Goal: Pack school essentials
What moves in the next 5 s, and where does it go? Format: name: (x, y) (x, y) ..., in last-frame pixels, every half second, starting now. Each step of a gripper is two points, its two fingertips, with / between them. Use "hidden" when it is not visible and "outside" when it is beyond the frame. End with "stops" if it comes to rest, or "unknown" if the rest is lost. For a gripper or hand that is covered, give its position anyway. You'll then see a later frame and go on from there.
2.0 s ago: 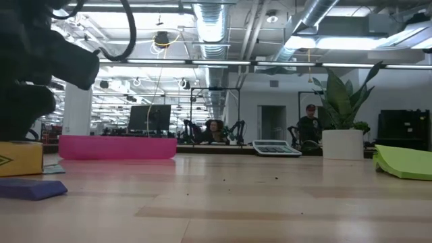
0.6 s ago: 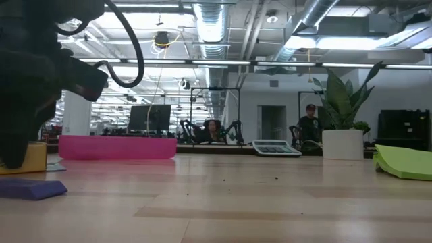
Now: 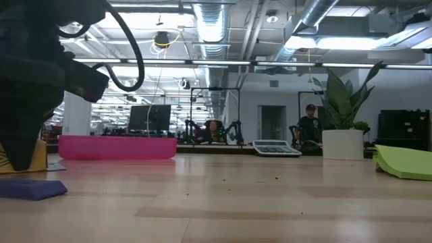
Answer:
yellow and green crayon box: (13, 157) (7, 126) (79, 86) (129, 101) (126, 125) (131, 129) (132, 134) (133, 139) (134, 143) (135, 146) (135, 147)
robot's left gripper: (19, 166)/(18, 170) (20, 139)/(9, 137) (117, 90)/(112, 92) (152, 100)/(151, 103) (144, 123)/(142, 128) (154, 126)/(154, 130) (148, 141)/(148, 146) (150, 140)/(150, 147) (151, 139)/(152, 146) (151, 140)/(153, 146) (151, 131)/(154, 134)

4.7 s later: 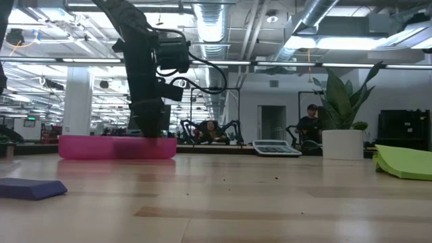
lime green sticky note pad: (412, 163) (412, 163) (412, 163) (412, 164) (412, 165) (412, 166) (378, 156) (320, 113) (261, 52) (226, 16) (226, 17)
robot's left gripper: (150, 140)/(154, 146) (157, 112)/(161, 106) (186, 52)/(193, 9) (184, 14)/outside outside outside outside outside (146, 27)/outside (185, 50)/(204, 3) (201, 49)/(218, 9)
robot's right gripper: outside (273, 6)/(307, 36) (400, 40)/(398, 41) outside/(429, 101) (417, 134)/(403, 138) outside/(429, 178) (401, 161)/(400, 161) (296, 77)/(297, 80) (238, 7)/(239, 10) (234, 9)/(236, 13) (235, 10)/(237, 14)

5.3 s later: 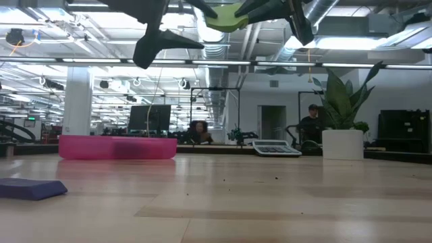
lime green sticky note pad: (227, 18) (227, 20) (224, 25) (215, 36) (129, 88) (94, 122) (97, 127) (94, 130) (86, 142) (89, 144) (90, 145)
robot's left gripper: (204, 46)/(216, 18) (209, 36)/(213, 26) (212, 28)/(212, 27) (197, 32)/(198, 31) (104, 83)/(105, 83) (76, 117)/(76, 117) (85, 115)/(85, 115) (81, 118)/(86, 115) (59, 133)/(85, 121) (68, 132)/(90, 122) (99, 106)/(113, 87)
robot's right gripper: (235, 9)/(237, 14) (235, 9)/(237, 14) (235, 9)/(237, 14) (250, 23)/(263, 44) (259, 13)/(272, 40) (262, 9)/(275, 37) stops

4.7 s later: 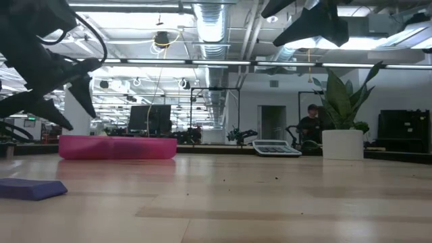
purple eraser: (26, 189) (26, 189) (26, 189) (27, 189) (30, 188) (47, 180) (84, 161) (107, 152) (111, 158) (114, 159) (116, 159)
robot's left gripper: (73, 128)/(94, 117) (100, 46)/(98, 10) (41, 34)/outside (48, 172)/outside (48, 222)/(8, 237) (34, 183)/(26, 184) (112, 86)/(112, 86) (105, 102)/(105, 102) (136, 124)/(132, 123) (119, 170)/(112, 175) (121, 170)/(121, 170)
robot's right gripper: (261, 8)/(274, 36) (266, 16)/(279, 44) (269, 32)/(285, 66) (269, 39)/(287, 73) (266, 33)/(284, 69) (266, 27)/(283, 65) (265, 25)/(282, 64) (262, 19)/(280, 59) (266, 14)/(283, 56) stops

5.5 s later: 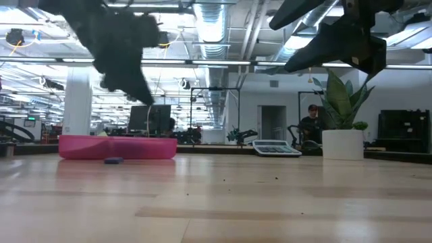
purple eraser: (113, 161) (113, 161) (115, 161) (118, 155) (121, 148) (120, 156) (112, 169) (112, 169) (112, 169) (112, 169) (112, 115)
robot's left gripper: (150, 107)/(150, 107) (105, 131)/(118, 125) (102, 170)/(127, 166) (107, 171)/(109, 171) (125, 135)/(125, 135) (138, 86)/(138, 86) (108, 78)/(106, 65) (106, 122)/(99, 114) (116, 177)/(118, 183) (109, 186)/(109, 187) (119, 120)/(120, 119)
robot's right gripper: (270, 15)/(286, 58) (271, 19)/(287, 60) (273, 19)/(288, 60) (277, 15)/(292, 58) (272, 18)/(287, 58) (252, 30)/(269, 63) (216, 12)/(228, 39) (205, 33)/(217, 56) (210, 31)/(221, 57) (211, 26)/(223, 54) (215, 17)/(226, 50)

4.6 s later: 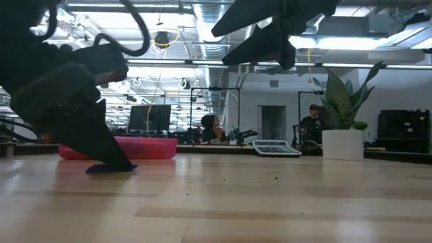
purple eraser: (112, 169) (112, 101) (116, 80) (108, 105) (100, 131) (105, 139) (112, 143) stops
robot's left gripper: (110, 180)/(110, 180) (124, 103)/(124, 101) (124, 79)/(125, 78) (102, 125)/(103, 125) (103, 134)/(104, 134) (100, 144)/(102, 145) (112, 119)/(116, 115) outside outside (160, 21)/(169, 11) (163, 54)/(175, 49)
robot's right gripper: (211, 25)/(223, 54) (216, 15)/(228, 49) (224, 5)/(235, 45) (225, 3)/(237, 44) (225, 4)/(237, 45) (225, 5)/(237, 46) (220, 2)/(232, 41) outside outside outside/(258, 1) (233, 33)/(245, 45)

